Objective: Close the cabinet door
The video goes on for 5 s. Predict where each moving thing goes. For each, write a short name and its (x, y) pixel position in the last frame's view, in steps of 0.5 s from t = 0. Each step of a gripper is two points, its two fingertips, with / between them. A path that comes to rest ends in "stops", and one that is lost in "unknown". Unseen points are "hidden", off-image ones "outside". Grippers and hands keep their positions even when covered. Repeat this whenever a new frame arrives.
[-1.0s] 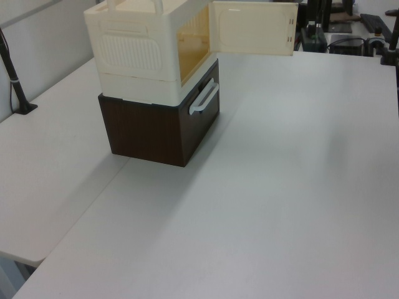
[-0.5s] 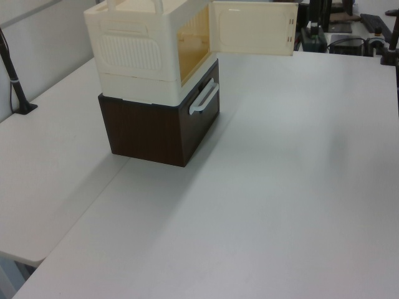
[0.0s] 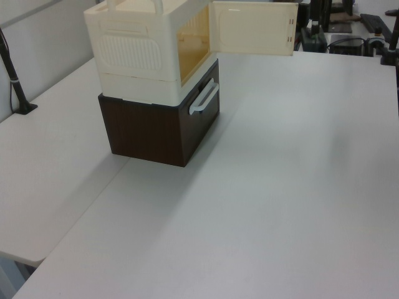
cream cabinet door: (253, 28) (253, 28) (253, 28) (252, 27) (245, 32) (230, 38) (217, 41) (208, 42) (201, 43) (195, 42) (194, 41)
gripper: (322, 23)/(316, 32) (323, 26)/(321, 31) (311, 23)/(311, 23) (298, 13)/(298, 14) (287, 15)/(288, 18) (274, 24)/(275, 27) (245, 38)/(245, 41) (215, 52)/(215, 54) (200, 47)/(199, 48) (189, 38)/(188, 39) (188, 31)/(187, 32)

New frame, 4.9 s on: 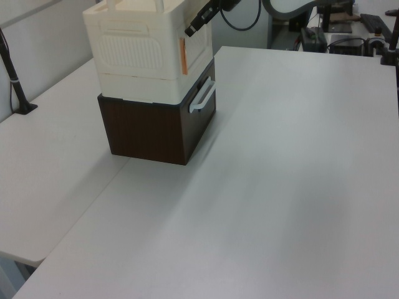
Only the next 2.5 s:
gripper: (188, 31)/(187, 32) (190, 30)/(189, 31) (227, 45)/(226, 46) (285, 34)/(284, 36) (323, 22)/(316, 31) (320, 22)/(311, 31)

